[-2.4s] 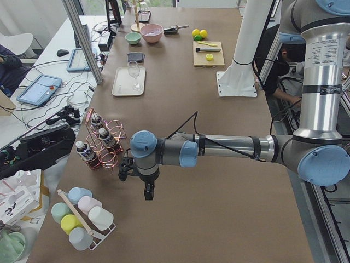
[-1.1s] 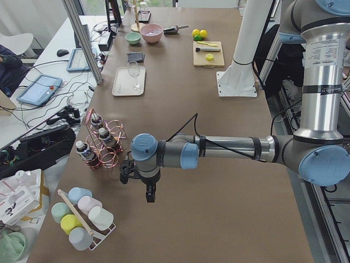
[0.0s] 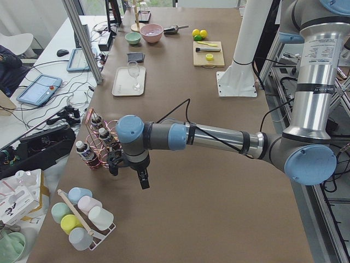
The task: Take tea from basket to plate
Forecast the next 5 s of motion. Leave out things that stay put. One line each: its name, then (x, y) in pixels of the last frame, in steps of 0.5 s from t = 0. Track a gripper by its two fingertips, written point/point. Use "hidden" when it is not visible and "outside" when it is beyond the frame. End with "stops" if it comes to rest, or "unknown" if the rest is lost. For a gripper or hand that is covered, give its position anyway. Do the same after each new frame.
copper wire basket: (104, 142) (104, 142) (104, 142) (104, 142) (104, 142) (104, 142) (104, 142) (104, 142) (104, 140) (104, 134) (112, 121)
tea bottle with white cap: (98, 125) (98, 125) (98, 125) (98, 125) (98, 125) (98, 125) (98, 125) (98, 125) (97, 123) (95, 116) (102, 104)
tea bottle with white cap: (88, 155) (88, 155) (88, 155) (88, 155) (88, 155) (88, 155) (88, 155) (88, 155) (88, 152) (87, 146) (96, 133)
tea bottle with white cap: (110, 141) (110, 141) (110, 141) (110, 141) (110, 141) (110, 141) (110, 141) (110, 141) (110, 138) (110, 132) (118, 119)
robot's left gripper: (146, 186)/(142, 167) (135, 156)/(120, 144) (126, 141)/(108, 133) (109, 125)/(91, 120) (101, 119)/(84, 116) (95, 119)/(77, 117) (96, 121)/(79, 118) (96, 121)/(83, 119) (92, 121)/(87, 120) (89, 114)/(84, 113) (101, 86)/(97, 85)

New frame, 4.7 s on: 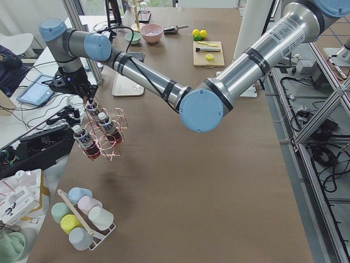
copper wire basket: (104, 131) (120, 112) (135, 92) (150, 79) (161, 79) (173, 78) (177, 77) (180, 75) stops
tea bottle with white cap: (95, 113) (110, 95) (125, 77) (139, 65) (151, 64) (163, 64) (169, 63) (173, 62) stops
tea bottle with white cap: (86, 143) (104, 123) (121, 103) (137, 89) (150, 88) (163, 87) (167, 84) (171, 81) (174, 79) stops
tea bottle with white cap: (110, 129) (125, 109) (141, 90) (155, 76) (167, 75) (179, 74) (184, 72) (186, 71) stops
robot's left gripper: (92, 103)/(87, 102) (111, 72)/(106, 71) (130, 52)/(125, 52) (143, 48)/(138, 48) (155, 46)/(151, 45) (166, 46)/(162, 46) (177, 41)/(172, 41) (181, 43)/(177, 42) stops

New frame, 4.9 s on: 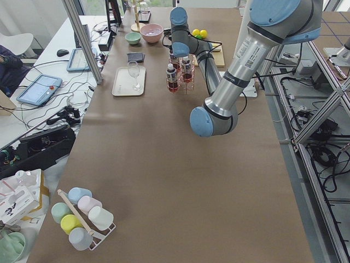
robot's right gripper: (178, 3)/outside (178, 3)/outside (178, 3)/outside (178, 3)/outside (178, 3)/outside (171, 6)/(171, 0) (165, 13)/(166, 8) (163, 25)/(164, 20) (164, 32)/(166, 27) (165, 42)/(168, 36) (162, 53)/(166, 45)

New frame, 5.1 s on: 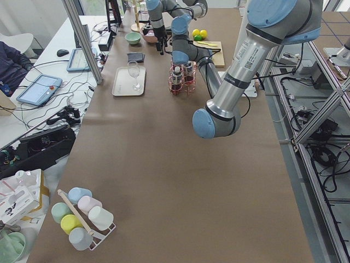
tea bottle with white cap: (177, 66) (177, 66) (177, 66) (177, 66) (177, 66) (177, 67) (176, 67) (176, 64) (174, 59) (171, 53) (168, 47)
robot's right gripper: (163, 55)/(167, 47) (167, 57)/(170, 48) (173, 54)/(176, 46) (175, 54)/(178, 47) (175, 55)/(178, 47) (176, 54)/(177, 49) (176, 54)/(177, 49) (176, 53)/(177, 50) (178, 48)/(179, 45) (180, 41)/(181, 38) (174, 32)/(175, 29)

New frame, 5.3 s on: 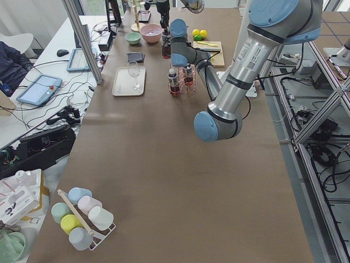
copper wire basket: (182, 78) (178, 77) (174, 76) (171, 81) (169, 85) (166, 88) (162, 90) (162, 92) stops
tea bottle with white cap: (166, 44) (151, 49) (137, 54) (134, 57) (131, 59) (130, 61) stops
tea bottle with white cap: (174, 82) (170, 81) (165, 80) (163, 85) (161, 90) (158, 93) (154, 94) (154, 97) (155, 98) (156, 97) (157, 96)
tea bottle with white cap: (188, 74) (184, 73) (180, 72) (178, 75) (176, 79) (174, 82) (170, 84) (171, 87) (172, 89) (173, 87) (173, 85)
robot's left gripper: (181, 50)/(178, 50) (179, 48)/(175, 48) (177, 46)/(174, 45) (174, 54)/(170, 54) (167, 60)/(162, 60) stops
robot's right gripper: (166, 33)/(167, 30) (147, 39)/(148, 36) (136, 44)/(138, 41) (132, 47)/(133, 45) (129, 49)/(130, 47) (129, 52)/(130, 49) (130, 53)/(131, 50) (130, 53)/(131, 50) (130, 54)/(132, 50) (129, 53)/(132, 46) (132, 43)/(134, 37)

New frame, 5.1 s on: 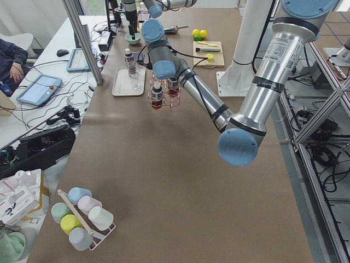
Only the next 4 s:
copper wire basket: (165, 90) (163, 90) (167, 91) (168, 92) (166, 92) (163, 92) (165, 93) (169, 94) (172, 95)
tea bottle with white cap: (173, 85) (171, 85) (175, 86) (177, 87) (174, 87) (172, 88) (174, 89) (176, 90) (179, 91)
robot's right gripper: (135, 40)/(137, 33) (151, 27)/(151, 21) (163, 12)/(163, 7) (172, 6)/(172, 2) (178, 5)/(178, 1) (179, 4)/outside (179, 3)/outside (179, 2)/outside outside

